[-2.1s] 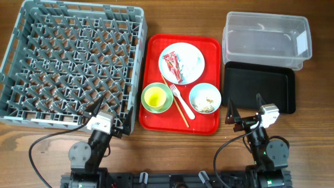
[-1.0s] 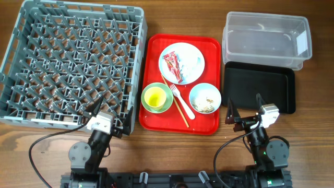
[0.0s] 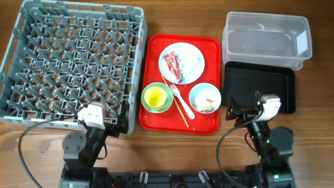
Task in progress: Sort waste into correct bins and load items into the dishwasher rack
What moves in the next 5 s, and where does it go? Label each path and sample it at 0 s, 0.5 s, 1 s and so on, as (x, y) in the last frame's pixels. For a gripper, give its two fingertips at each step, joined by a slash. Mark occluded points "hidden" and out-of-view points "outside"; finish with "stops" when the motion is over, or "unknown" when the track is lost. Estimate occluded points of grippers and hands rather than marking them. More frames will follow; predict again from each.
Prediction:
crumpled white napkin: (187, 65) (187, 65) (187, 65) (188, 65) (200, 61) (246, 45) (246, 42) (246, 43) (246, 41) (245, 38) (246, 38)
red snack wrapper: (173, 66) (173, 66) (173, 66) (173, 66) (173, 66) (173, 66) (173, 66) (217, 49) (244, 39) hidden (248, 46)
robot's left gripper: (101, 99)/(128, 105) (99, 89)/(126, 91) stops
robot's right gripper: (229, 95)/(255, 92) (222, 68)/(247, 69) (208, 33)/(236, 33) (183, 58)/(199, 62) (210, 44)/(211, 44) (214, 29)/(234, 33) (176, 75)/(188, 74) (200, 54)/(200, 54) (236, 27)/(259, 39) (192, 83)/(213, 85) (184, 95)/(193, 96)

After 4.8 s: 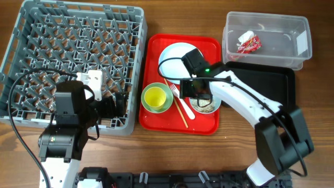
light blue bowl: (205, 98) (205, 96) (206, 95) (206, 95) (207, 95) (224, 76) (235, 83) (246, 75) (250, 74) (236, 69) (218, 63)
rice and food scraps: (204, 104) (204, 103) (205, 101) (205, 101) (206, 101) (224, 81) (240, 91) (244, 92) (247, 91) stops
robot's right gripper: (182, 93)/(197, 94) (187, 97)/(191, 98) (187, 94)/(194, 96) (186, 91)/(192, 92) (192, 95)/(192, 95) (210, 69)/(211, 70) (236, 77)/(236, 77) (249, 67)/(249, 67) (258, 61)/(258, 62) (251, 66)/(251, 66) (210, 60)/(211, 60)

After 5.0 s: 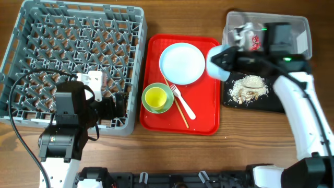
light blue bowl: (218, 63) (177, 62) (180, 66) stops
yellow cup: (156, 98) (156, 98) (156, 98) (156, 98) (158, 97) (163, 77) (164, 66) (160, 70) (156, 73) (152, 73) (149, 71)
robot's left gripper: (100, 92)/(127, 95) (100, 92)/(127, 95) (100, 92)/(127, 95) (100, 92)/(127, 95) (100, 93)/(127, 95) (110, 85)/(135, 90) (136, 65)/(152, 80) (146, 68)/(154, 90) (148, 71)/(154, 89) (148, 72)/(153, 87) (146, 73)/(152, 83)
robot's right gripper: (210, 60)/(211, 60) (174, 65)/(175, 65) (168, 81)/(175, 78) (163, 85)/(173, 82) (166, 98)/(166, 98) (183, 64)/(183, 64) (168, 69)/(168, 69) (165, 71)/(165, 71) (161, 75)/(161, 75) (160, 77)/(160, 77) (162, 72)/(164, 74)

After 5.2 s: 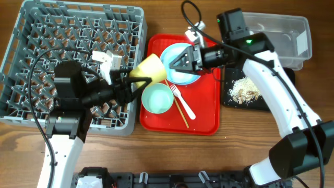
yellow cup: (148, 70) (119, 76) (108, 83) (97, 90) (90, 95) stops
pale green bowl: (158, 98) (158, 98) (158, 98) (158, 98) (158, 98) (158, 98) (158, 98) (158, 94) (129, 52) (105, 43) (96, 54)
robot's left gripper: (140, 73)/(148, 79) (101, 88)/(115, 87) (76, 101)/(89, 95) (76, 105)/(100, 93) (102, 76)/(128, 71) (152, 89)/(172, 93) (166, 105)/(175, 108) (172, 100)/(172, 100) (139, 52)/(140, 52) (106, 39)/(106, 39) (88, 48)/(89, 46)
robot's right gripper: (172, 66)/(177, 69) (223, 72)/(232, 76) (239, 73)/(251, 77) (238, 73)/(252, 78) (234, 73)/(257, 79) stops

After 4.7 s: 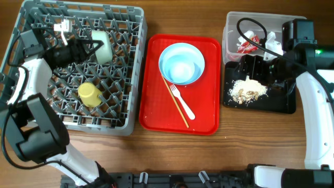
pale green bowl: (102, 47) (90, 59) (87, 62) stops
wooden chopstick: (175, 101) (175, 101) (175, 101) (175, 101) (175, 101) (175, 101) (175, 101) (169, 101) (168, 101) (165, 99) (161, 96)
robot's left gripper: (102, 44)/(102, 44) (73, 54)/(74, 48) (63, 57)/(65, 48) (123, 76)/(145, 69) (154, 95)/(177, 92) (157, 106)/(178, 101) (161, 109)/(181, 105) (165, 108)/(173, 107) (167, 107)/(174, 106) (169, 107)/(171, 107) (163, 100)/(163, 100)

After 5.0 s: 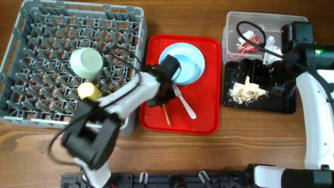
wooden chopstick: (161, 96) (133, 62) (133, 64) (133, 67) (132, 69) stops
white plastic fork: (183, 101) (183, 101) (183, 101) (183, 101) (183, 101) (183, 101) (183, 102) (178, 100) (153, 85) (128, 70) (125, 75)
robot's left gripper: (163, 100)/(163, 100) (132, 68)/(132, 68) (123, 68)/(127, 69) (135, 67)/(145, 68) (175, 97)/(186, 95) (174, 98)/(183, 97) (181, 102)/(186, 101) (182, 102)/(183, 102) (159, 75)/(159, 75) (127, 65)/(127, 65) (136, 55)/(149, 57)

